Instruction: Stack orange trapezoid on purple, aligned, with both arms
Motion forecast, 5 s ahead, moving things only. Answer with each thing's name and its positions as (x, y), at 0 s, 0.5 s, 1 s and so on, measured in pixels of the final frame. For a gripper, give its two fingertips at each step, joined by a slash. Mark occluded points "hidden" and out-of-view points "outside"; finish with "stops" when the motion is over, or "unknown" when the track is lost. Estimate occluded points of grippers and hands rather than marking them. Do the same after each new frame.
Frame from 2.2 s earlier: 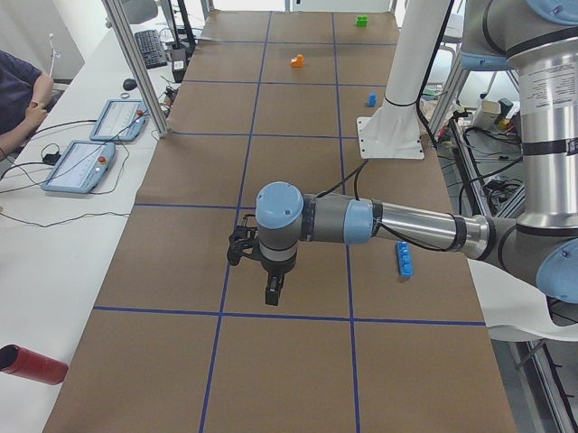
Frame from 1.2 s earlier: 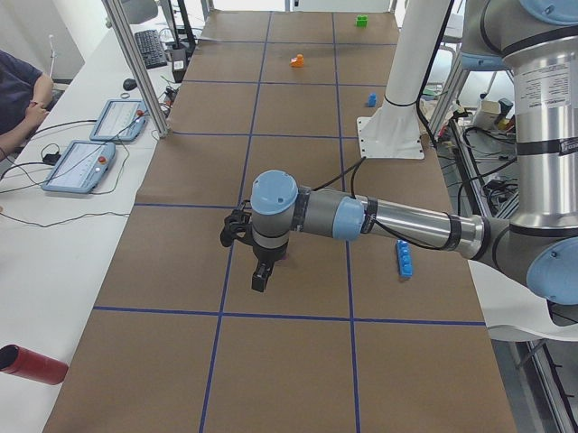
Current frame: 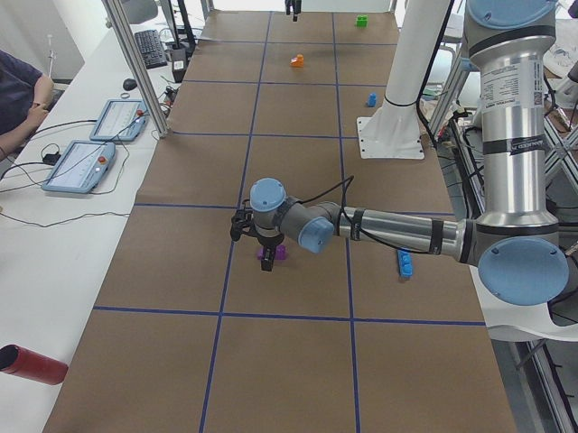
purple trapezoid block: (272, 253) (272, 253) (272, 253) (270, 253) (269, 243) (274, 200) (278, 157) (282, 142) (286, 135) stops
robot's left gripper: (269, 267)/(275, 241) (274, 263)/(279, 239) (274, 260)/(279, 240) (273, 260)/(276, 245) (269, 251)/(271, 243) (268, 202)/(270, 195) (280, 156)/(281, 150) (284, 138)/(284, 133) (288, 136)/(289, 130) stops

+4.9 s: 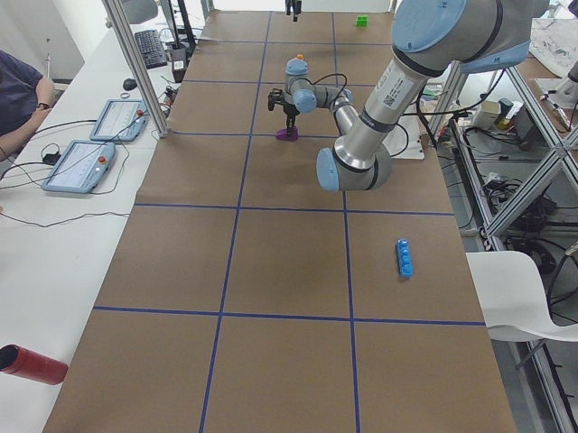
orange trapezoid block: (297, 61) hidden hidden hidden (297, 61) (297, 61) (297, 61) (297, 61) (297, 61) (290, 66) (284, 70)
robot's left gripper: (289, 136)/(290, 131) (290, 136)/(291, 131) (289, 136)/(290, 124) (287, 133)/(291, 120) (278, 156)/(288, 139) (275, 167)/(286, 149) (275, 167)/(286, 149) (275, 168)/(286, 150) (275, 168)/(286, 150) (276, 171)/(287, 153) (277, 184)/(286, 164)
robot's right gripper: (295, 22)/(289, 16) (295, 22)/(289, 17) (295, 23)/(289, 17) (297, 33)/(293, 27) (297, 49)/(296, 41) (298, 57)/(298, 49) (298, 62)/(297, 55) (297, 63)/(297, 59) (296, 62)/(296, 59) (286, 64)/(286, 61) (283, 76)/(283, 72)

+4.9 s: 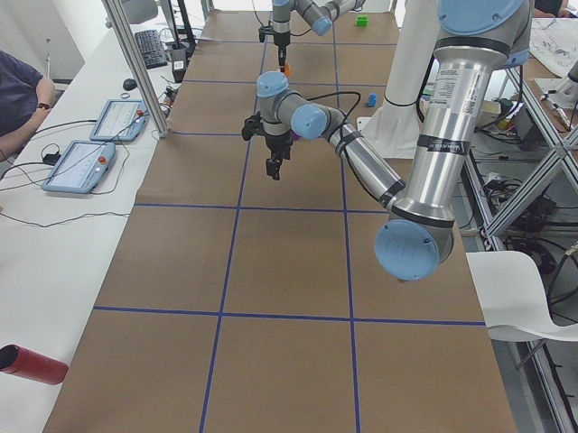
robot's right gripper: (281, 71)/(282, 68) (289, 89)/(290, 85) (289, 104)/(291, 100) (290, 112)/(291, 108) (289, 116)/(290, 112) stops

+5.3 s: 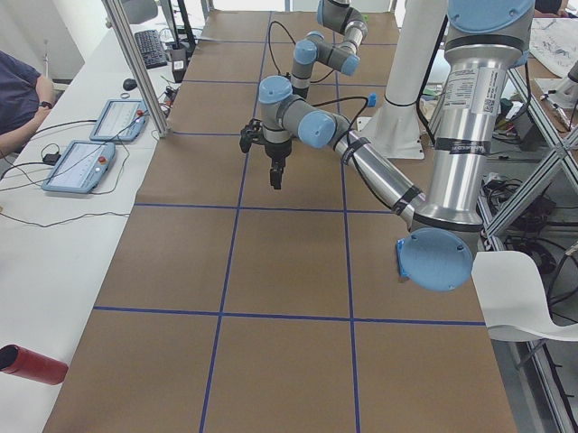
robot's left gripper: (277, 188)/(282, 167) (277, 189)/(282, 168) (277, 189)/(282, 168) (277, 188)/(282, 167) (278, 191)/(283, 170) (272, 213)/(281, 191) (255, 265)/(267, 239) (257, 293)/(267, 263) (268, 304)/(276, 273) stops
robot's right gripper: (290, 122)/(291, 117) (291, 124)/(292, 119) (291, 124)/(292, 119) (290, 125)/(291, 114) (283, 118)/(285, 105) (276, 97)/(278, 86) (276, 60)/(275, 51) (280, 25)/(277, 17) (290, 5)/outside (301, 0)/outside (303, 1)/outside

